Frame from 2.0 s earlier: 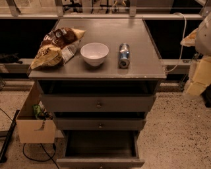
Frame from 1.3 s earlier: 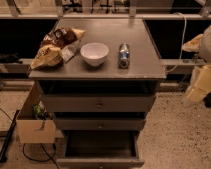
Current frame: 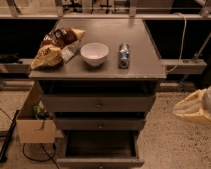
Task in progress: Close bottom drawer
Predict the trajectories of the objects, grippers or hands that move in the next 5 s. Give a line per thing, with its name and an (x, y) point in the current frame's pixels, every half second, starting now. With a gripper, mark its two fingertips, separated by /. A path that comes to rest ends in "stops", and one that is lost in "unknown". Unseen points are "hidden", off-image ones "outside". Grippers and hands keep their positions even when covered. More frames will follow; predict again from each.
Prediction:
robot gripper with yellow fingers: (173, 108)/(173, 112) (171, 110)/(170, 115) (167, 118)/(166, 122) (159, 131)/(158, 135) (155, 132)/(154, 136) (155, 133)/(154, 137) (155, 135)/(154, 139) (161, 133)/(160, 137) (164, 133)/(163, 137) (155, 139)/(155, 143) (147, 146)/(147, 149)

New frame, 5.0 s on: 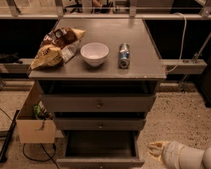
robot gripper with yellow fingers: (147, 146)/(147, 149) (143, 156)/(142, 159) (139, 158)/(138, 161) (135, 157)/(135, 160) (132, 155)/(132, 158) (129, 153)/(129, 156) (128, 153)/(128, 156) (126, 157)/(125, 160) (124, 160)/(124, 162) (124, 161)/(123, 164) (123, 164)/(122, 166)

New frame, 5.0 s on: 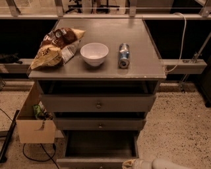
gray bottom drawer: (101, 149) (101, 149) (101, 149) (101, 149) (101, 149) (101, 148) (101, 146) (101, 145) (101, 144) (101, 143) (101, 142)
robot gripper with yellow fingers: (123, 164)/(122, 166) (122, 166)/(121, 168) (120, 167)/(120, 168) (119, 166)/(119, 167) (119, 164)/(119, 166) (118, 163)/(118, 164) (118, 161)/(118, 162) (117, 161)/(116, 164) (117, 158)/(117, 161) (118, 156)/(117, 159) (117, 154)/(117, 158)

